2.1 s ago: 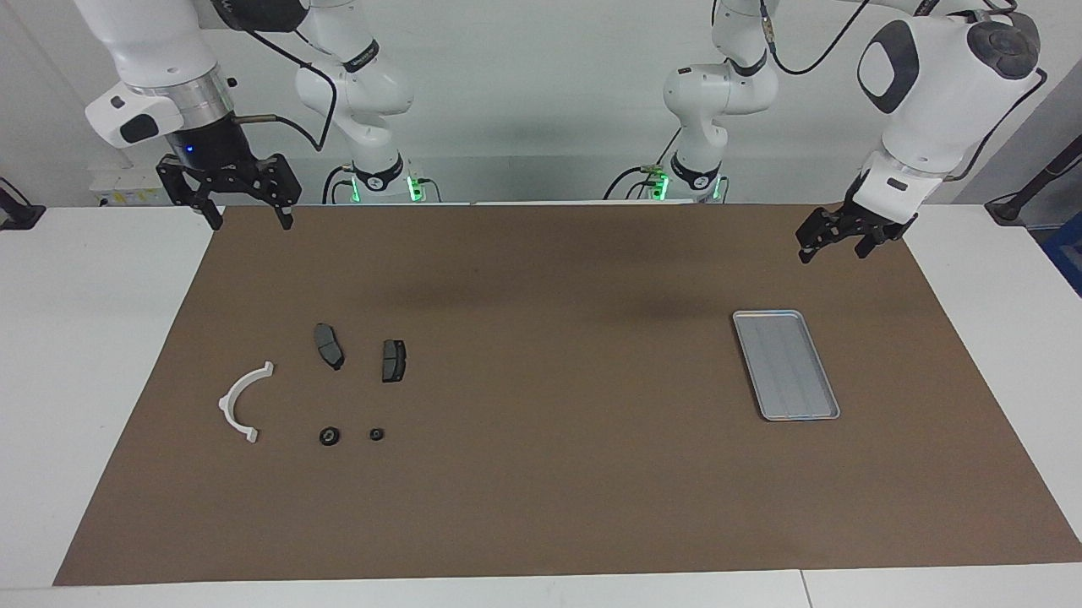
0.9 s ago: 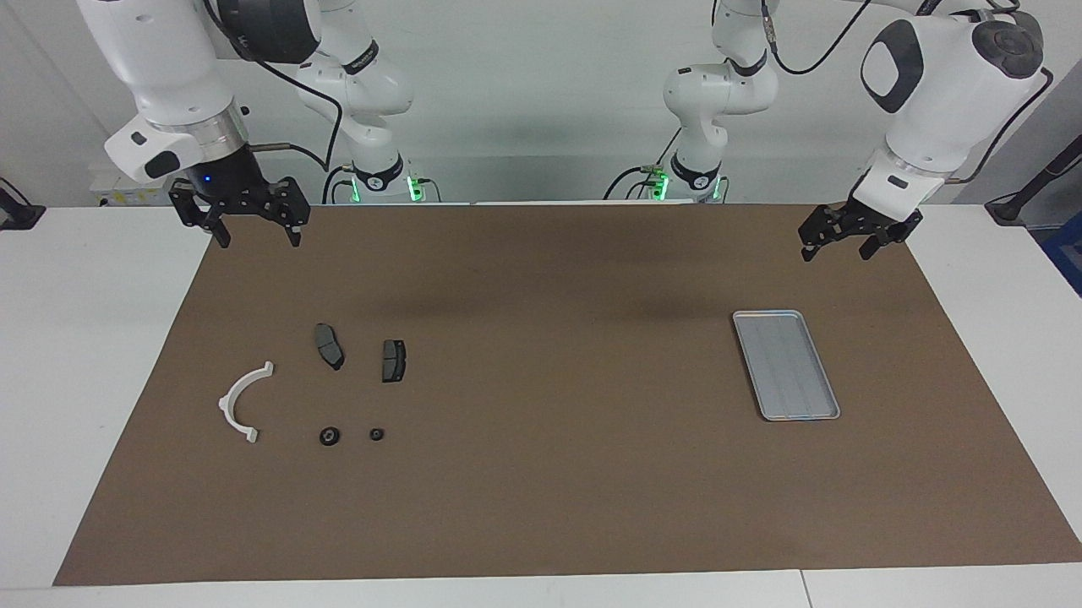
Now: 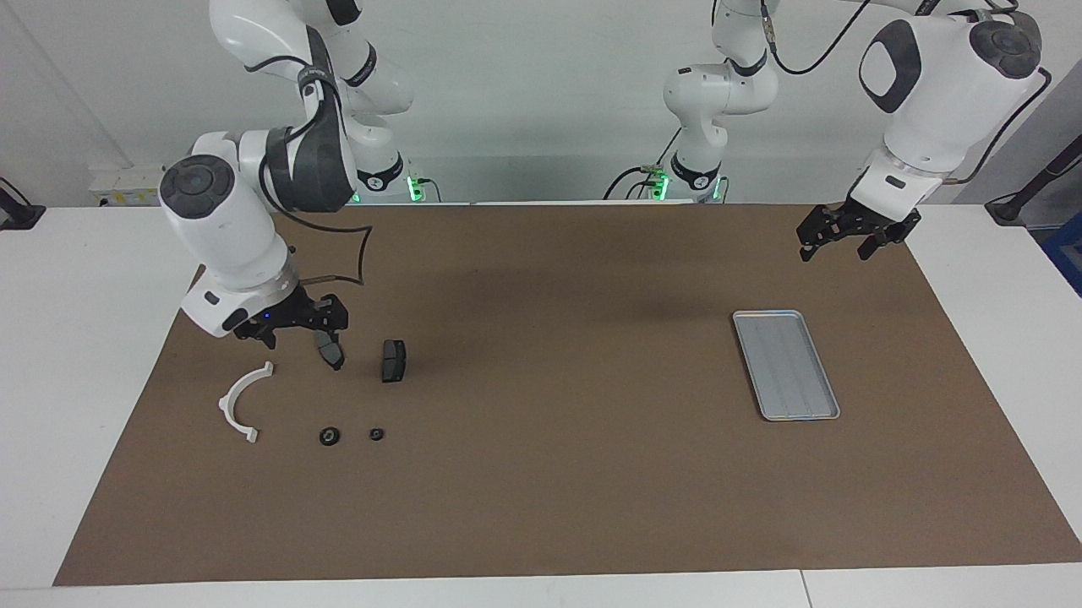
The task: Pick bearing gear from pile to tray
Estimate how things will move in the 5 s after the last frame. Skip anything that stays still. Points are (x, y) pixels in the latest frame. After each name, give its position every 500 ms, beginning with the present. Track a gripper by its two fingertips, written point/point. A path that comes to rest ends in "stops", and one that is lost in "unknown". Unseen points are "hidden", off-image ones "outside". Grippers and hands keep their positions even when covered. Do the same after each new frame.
larger black bearing gear: (330, 436) (330, 436) (330, 436) (330, 436) (330, 436) (330, 436) (330, 436) (330, 436) (329, 436) (338, 432) (390, 416)
robot's right gripper: (274, 342)/(332, 337) (293, 397)/(347, 390) (299, 424)/(351, 417) (297, 436)/(348, 431) (299, 447)/(350, 442) (303, 448)/(350, 444) (307, 449)/(349, 445) (310, 446)/(347, 443) (316, 439)/(335, 438) (317, 438)/(336, 437) (367, 415)/(386, 416)

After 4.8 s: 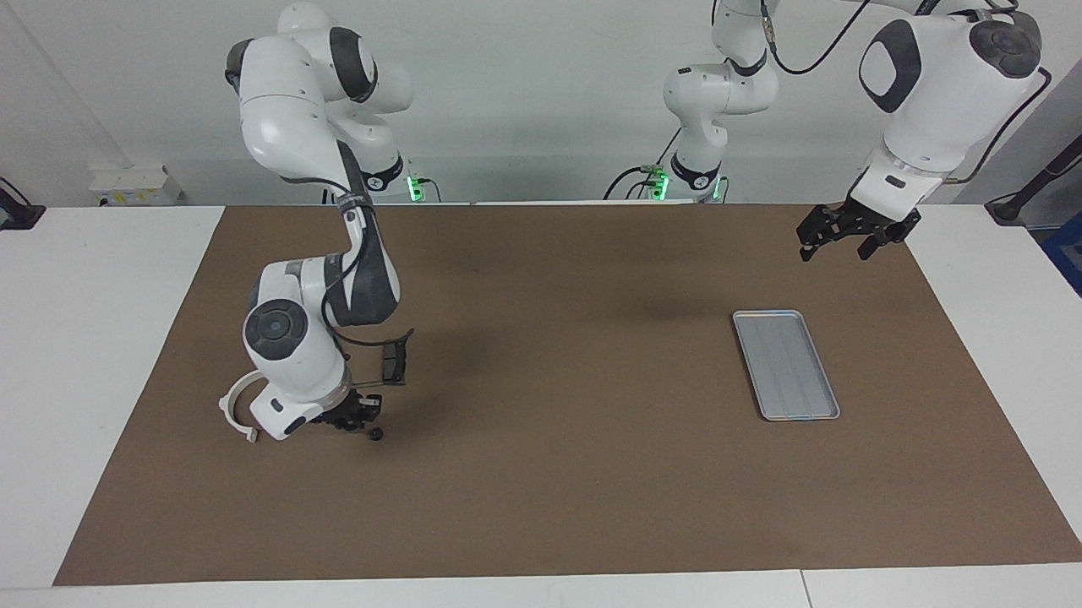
larger black bearing gear: (357, 426) (456, 396) (550, 373) (598, 361) stops
robot's left gripper: (809, 256)/(862, 254) (809, 256)/(862, 254) (809, 256)/(862, 254) (809, 256)/(862, 254) (809, 256)/(862, 254) (809, 256)/(862, 254) (809, 256)/(862, 254) (806, 256)/(859, 253) (755, 270)/(799, 255) (670, 306)/(709, 285) (593, 351)/(628, 328)
robot's right gripper: (341, 424)/(360, 424) (447, 393)/(465, 397) (538, 370)/(554, 378) (588, 358)/(601, 367) (589, 358)/(604, 367) (556, 356)/(594, 380) (452, 387)/(499, 405) (381, 416)/(428, 426) (365, 421)/(414, 425) (355, 428)/(406, 429) (335, 445)/(389, 442)

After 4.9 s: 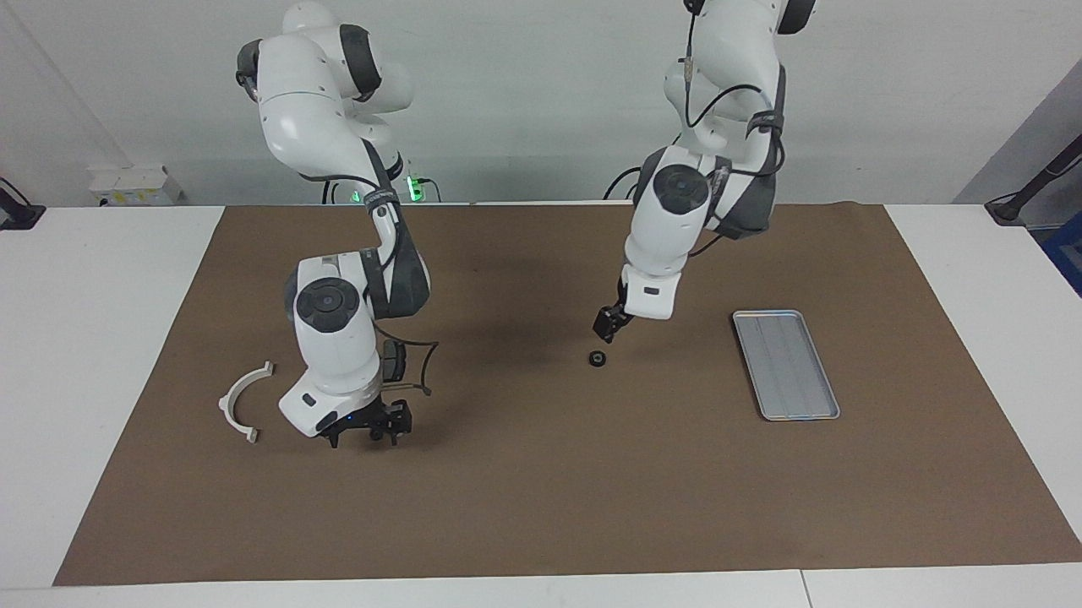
larger black bearing gear: (597, 358) (597, 358) (597, 358) (595, 358) (592, 358) (593, 357) (666, 334) (768, 320) (775, 329) (771, 337) (771, 338)
smaller black bearing gear: (377, 434) (377, 434) (377, 434) (377, 434) (377, 434) (377, 434) (377, 434) (376, 434) (374, 434) (394, 426) (475, 395)
robot's left gripper: (609, 341)/(645, 317) (588, 372)/(621, 348) (585, 373)/(618, 349) (586, 372)/(613, 352) (587, 368)/(606, 355) (595, 362)/(607, 353) (661, 344)/(674, 335) (771, 322)/(785, 317) (776, 336)/(789, 332) (771, 341)/(784, 337) (770, 342)/(783, 337)
robot's right gripper: (337, 443)/(391, 441) (345, 443)/(398, 441) (353, 444)/(400, 442) (353, 440)/(399, 438) (357, 436)/(401, 435) (364, 435)/(398, 434) (364, 435)/(395, 434) (353, 436)/(384, 435) (365, 435)/(380, 435) (370, 428)/(383, 428) (464, 395)/(475, 399)

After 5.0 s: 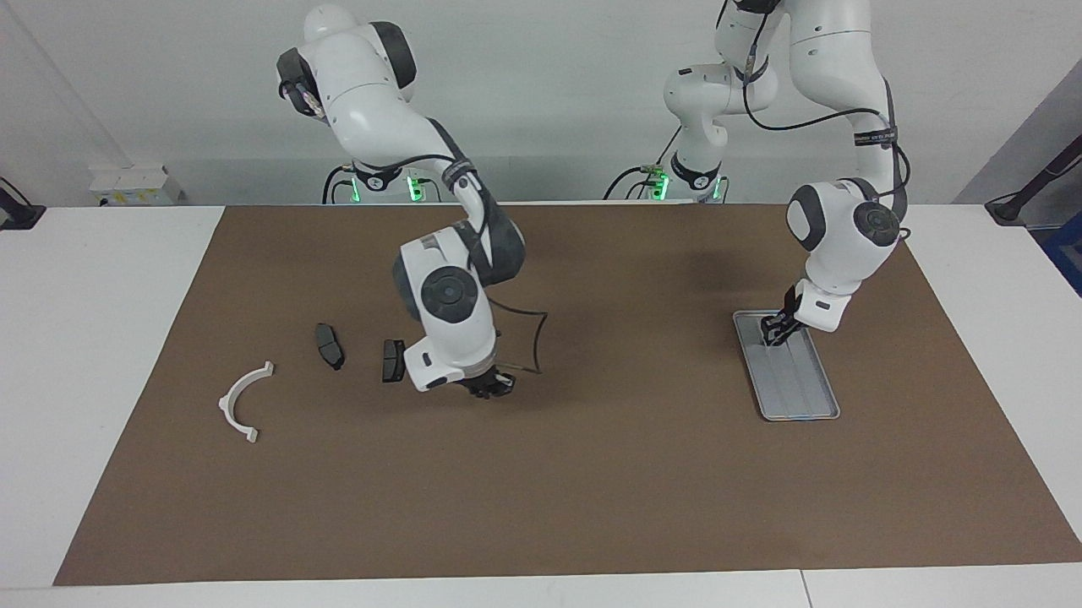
smaller black bearing gear: (485, 392) (565, 366) (595, 365) (595, 365) (595, 365) (595, 365) (595, 365) (595, 365) (592, 365) (627, 360) (754, 341)
robot's left gripper: (770, 342)/(783, 337) (767, 346)/(798, 335) (776, 352)/(811, 337) (763, 354)/(799, 338) (754, 356)/(789, 339) (667, 362)/(699, 340) (574, 372)/(607, 347) (579, 376)/(609, 354) (586, 377)/(608, 360) (608, 370)/(615, 363) (760, 345)/(769, 340)
robot's right gripper: (475, 391)/(486, 395) (555, 366)/(565, 372) (586, 364)/(595, 370) (591, 364)/(600, 370) (570, 365)/(603, 387) (429, 363)/(486, 370) (277, 333)/(344, 323) (238, 262)/(307, 255) (229, 229)/(298, 225) (227, 227)/(294, 225) (223, 219)/(290, 217)

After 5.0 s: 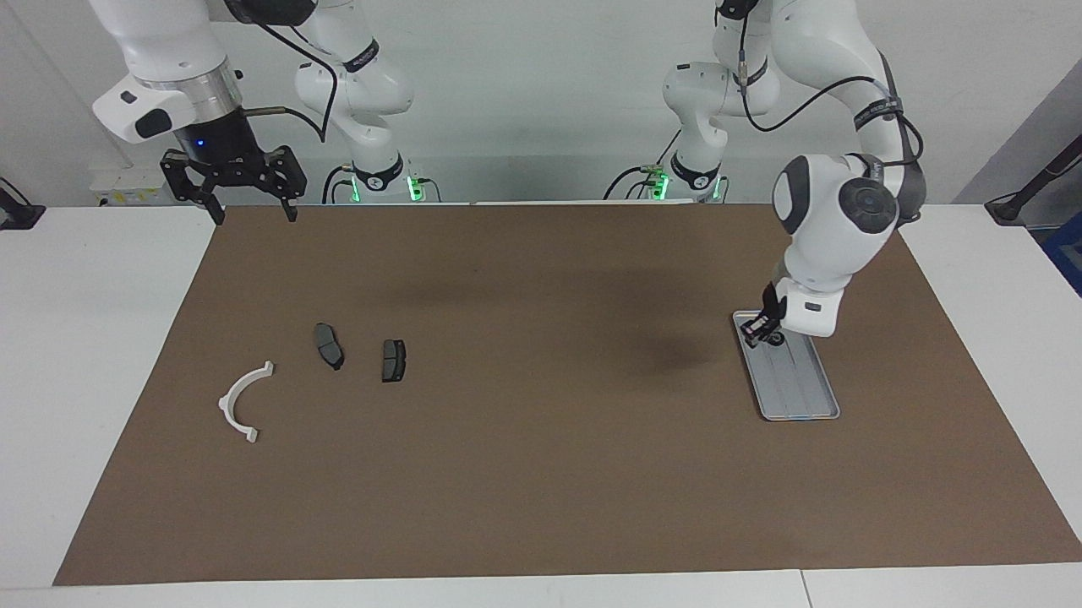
smaller black bearing gear: (752, 339) (791, 360) (784, 373) stops
robot's left gripper: (754, 345)/(763, 339) (792, 365)/(801, 360) (786, 378)/(794, 374) (784, 380)/(792, 376) (785, 379)/(794, 375) (786, 380)/(795, 376) (786, 378)/(817, 363) (820, 300)/(859, 281) (818, 277)/(859, 259) (814, 274)/(857, 258) (819, 265)/(864, 251)

